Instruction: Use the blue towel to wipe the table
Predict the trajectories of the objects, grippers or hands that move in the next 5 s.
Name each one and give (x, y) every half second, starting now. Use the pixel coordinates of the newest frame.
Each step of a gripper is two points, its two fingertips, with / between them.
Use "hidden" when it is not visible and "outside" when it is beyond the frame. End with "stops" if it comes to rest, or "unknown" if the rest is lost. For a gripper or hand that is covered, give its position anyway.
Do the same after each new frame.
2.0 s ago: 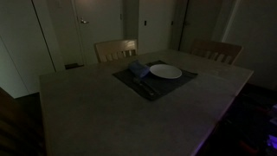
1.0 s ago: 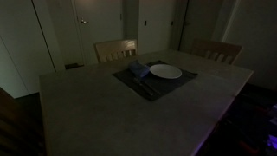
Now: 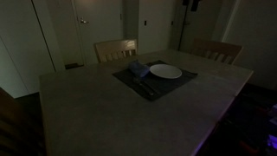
gripper: (193, 10)/(186, 5) (173, 23)/(170, 21) (170, 25)/(166, 24) (158, 29)/(155, 28) (147, 43)/(142, 43) (144, 52)/(135, 52) (144, 58)/(134, 59) (145, 62)/(135, 63) (146, 66)/(136, 68) (145, 66)/(136, 68) (144, 67)/(137, 68)

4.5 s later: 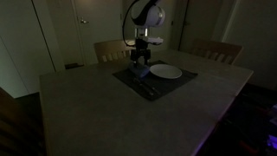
blue towel: (139, 69) (139, 69) (139, 69) (139, 69) (140, 68) (142, 65) (147, 59) (157, 60) (162, 64) (164, 67) (165, 70)
gripper: (145, 66)/(136, 68) (144, 67)/(137, 69) (140, 70)/(139, 70) (140, 70)/(139, 70) (140, 68)/(139, 68) (143, 64)/(142, 64) (148, 57)/(147, 57) (159, 58)/(158, 58) (164, 65)/(163, 65) (163, 67)/(163, 67) (164, 71)/(163, 71)

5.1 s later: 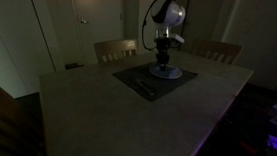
blue towel: (165, 71) (168, 71) (171, 71) (171, 72) (169, 72) (167, 72) (169, 72) (170, 70) (166, 68) (162, 69) (172, 73)
gripper: (164, 71)/(164, 71) (171, 73)/(170, 73) (173, 74)/(173, 74) (168, 71)/(167, 71) (163, 70)/(162, 70) (164, 73)/(164, 73) (170, 74)/(169, 74) (171, 72)/(170, 72) (167, 69)/(166, 69) (161, 70)/(161, 70) (173, 75)/(172, 75)

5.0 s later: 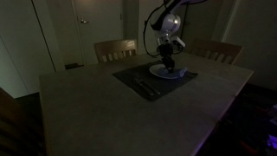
blue towel: (172, 73) (172, 70) (163, 68) (168, 71) (172, 72) (168, 68) (157, 64) (147, 60) (141, 64) (139, 68) (139, 70)
gripper: (173, 75)/(172, 75) (173, 71)/(172, 72) (163, 69)/(162, 69) (163, 73)/(163, 73) (174, 74)/(173, 74) (169, 69)/(168, 69) (157, 64)/(156, 64) (147, 59)/(146, 59) (141, 63)/(140, 63) (140, 68)/(139, 68) (140, 70)/(139, 71)

